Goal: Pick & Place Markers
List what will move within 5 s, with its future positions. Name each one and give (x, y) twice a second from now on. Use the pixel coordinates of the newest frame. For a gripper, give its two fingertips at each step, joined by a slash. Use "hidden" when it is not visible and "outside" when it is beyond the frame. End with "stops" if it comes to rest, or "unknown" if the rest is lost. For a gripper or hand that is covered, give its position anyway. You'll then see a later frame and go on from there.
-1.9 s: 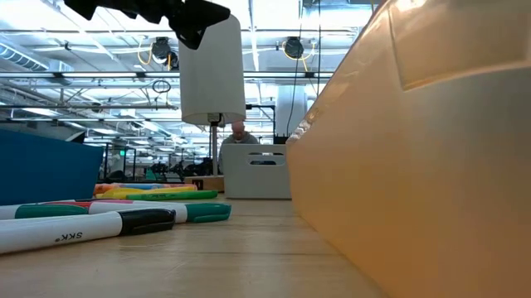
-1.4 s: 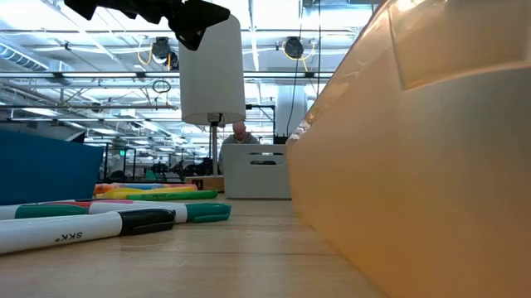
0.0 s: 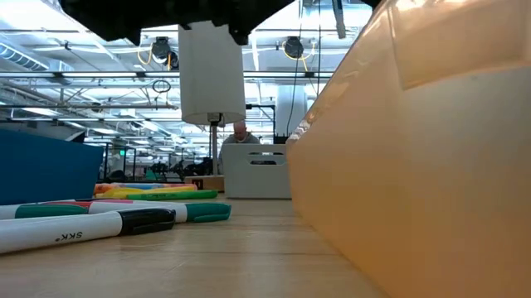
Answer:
blue pen: (337, 7) (332, 4) (332, 5) (322, 9) (193, 45) (61, 99) hidden hidden hidden hidden hidden
robot's left gripper: outside (333, 0)/outside outside outside (195, 63)/(195, 61) (30, 127)/(34, 127) outside outside (116, 44)/(107, 21) outside outside
robot's right gripper: outside outside outside outside outside/(369, 16) outside/(366, 3) outside outside outside outside (505, 98)/(504, 98)

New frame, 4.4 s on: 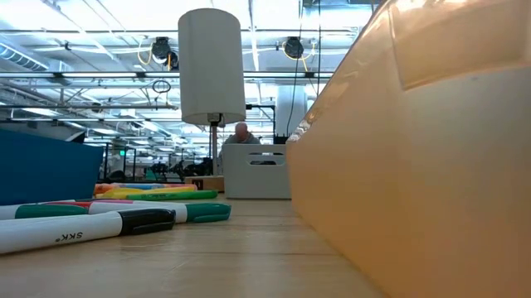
robot's right gripper: outside (461, 56)/(455, 65) outside (501, 164)/(523, 161) (483, 204)/(497, 206) (528, 189)/(528, 189) outside outside (499, 204)/(499, 204) (503, 168)/(503, 168) (512, 190)/(512, 190)

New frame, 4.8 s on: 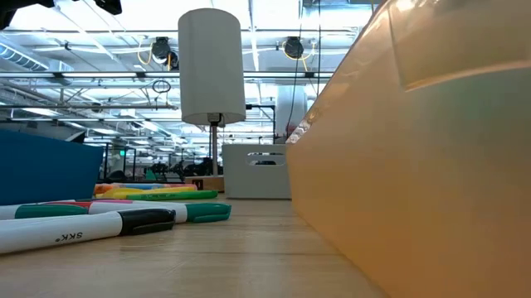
robot's right gripper: (509, 188)/(509, 188) (521, 191)/(521, 191) (527, 205)/(527, 205) (472, 205)/(472, 205) (423, 152)/(423, 152) (440, 183)/(433, 180) (439, 203)/(432, 198) (455, 214)/(449, 212) (446, 198)/(445, 198) (372, 87)/(372, 88) outside

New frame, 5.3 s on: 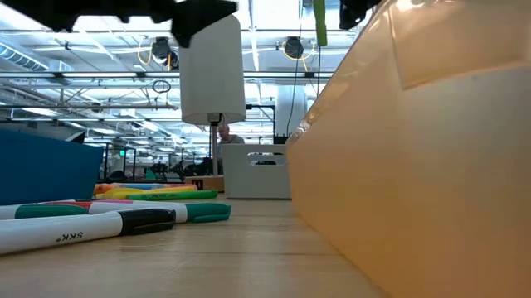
light green capped marker: (319, 12) (322, 9) (325, 7) (290, 7) (196, 10) (41, 95) hidden hidden hidden hidden hidden
robot's left gripper: (241, 0)/outside outside outside outside (212, 21)/(213, 16) outside outside (89, 76)/(92, 62) outside outside outside
robot's right gripper: outside outside outside outside outside/(330, 10) outside outside (346, 43)/(344, 50) (452, 145)/(444, 147) (462, 191)/(452, 188) (447, 206)/(442, 202)

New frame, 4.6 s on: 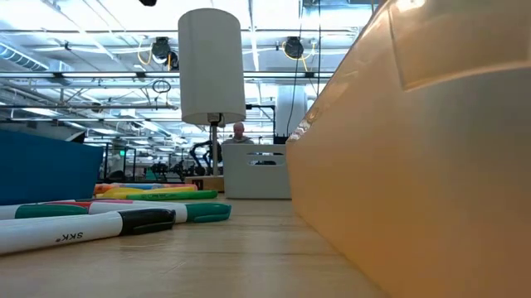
light green capped marker: hidden hidden hidden hidden hidden hidden (343, 10) (338, 10) (300, 12) (128, 23) hidden
robot's left gripper: outside outside outside outside outside outside outside outside outside (155, 35)/(156, 30) outside
robot's right gripper: (458, 196)/(450, 193) (451, 211)/(446, 207) (460, 217)/(457, 216) (452, 201)/(451, 201) (362, 46)/(361, 47) outside outside outside outside (364, 26)/(353, 44) (369, 30)/(360, 45)

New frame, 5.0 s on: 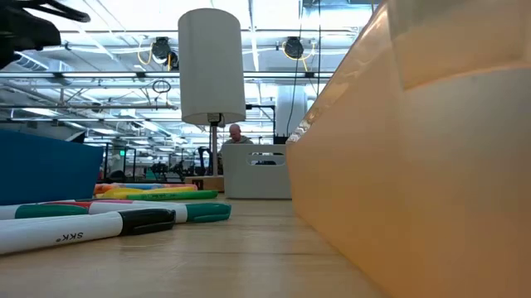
robot's left gripper: outside outside (53, 104)/(57, 97) outside outside (170, 26)/(156, 11) (186, 70)/(178, 58) (186, 96)/(189, 87) (157, 140)/(162, 139) (112, 144)/(110, 143) (82, 166)/(80, 169)
robot's right gripper: (369, 30)/(360, 45) (369, 30)/(360, 45) (383, 3)/(372, 19) (411, 32)/(401, 41) (419, 67)/(410, 74) (416, 80)/(410, 84) (414, 75)/(409, 79) stops

